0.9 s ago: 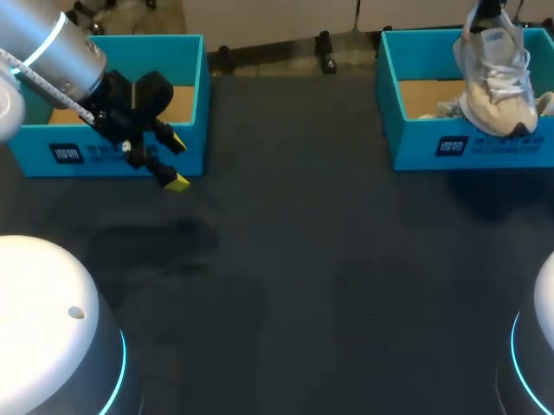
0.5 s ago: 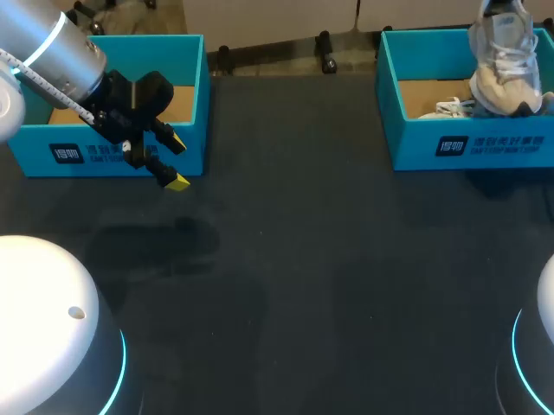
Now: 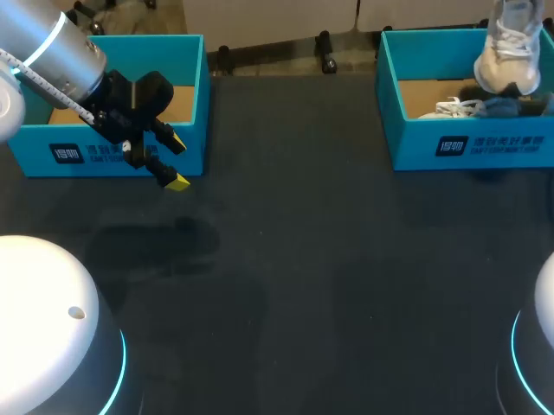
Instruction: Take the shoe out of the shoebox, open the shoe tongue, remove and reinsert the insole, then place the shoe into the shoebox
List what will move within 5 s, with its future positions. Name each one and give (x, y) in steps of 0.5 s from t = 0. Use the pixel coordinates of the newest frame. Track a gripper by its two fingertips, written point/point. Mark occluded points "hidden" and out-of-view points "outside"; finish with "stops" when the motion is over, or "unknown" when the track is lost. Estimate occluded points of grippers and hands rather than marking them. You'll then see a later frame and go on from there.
white sneaker: (511, 36) (486, 37) (486, 35) (477, 26) (468, 18) (471, 25) (470, 45) (468, 53) (467, 58) (472, 58) (474, 59)
robot's right gripper: outside outside (538, 3)/outside (539, 9)/(545, 7) (536, 9)/(543, 8) (538, 14)/(544, 13) (534, 31)/(540, 30) (529, 44)/(535, 42) (527, 49)/(533, 47) (534, 49)/(539, 48) (536, 51)/(542, 50)

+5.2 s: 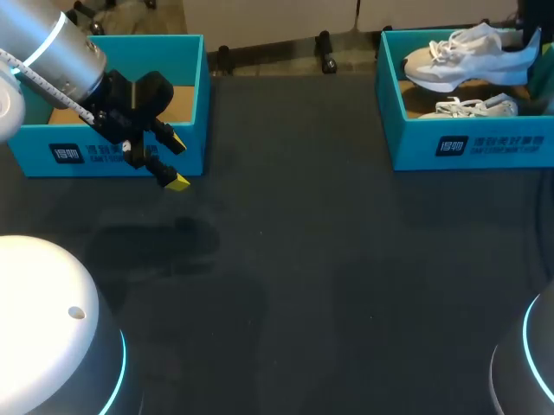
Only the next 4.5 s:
white sneaker: (474, 61) (469, 70) (467, 78) (466, 85) stops
robot's left gripper: (181, 153)/(185, 185) (181, 153)/(185, 185) (181, 153)/(185, 185) (181, 153)/(185, 185) (181, 153)/(185, 185) (181, 153)/(185, 185) (181, 153)/(185, 185) (179, 150)/(186, 180) (175, 131)/(202, 147) (160, 115)/(200, 120)
robot's right gripper: (535, 54)/(540, 53) (528, 62)/(533, 61) (524, 74)/(529, 72) (523, 83)/(528, 82) (515, 83)/(529, 80) (507, 75)/(540, 68) (502, 61)/(543, 55) (496, 61)/(538, 56) (497, 65)/(540, 61) (498, 76)/(541, 72)

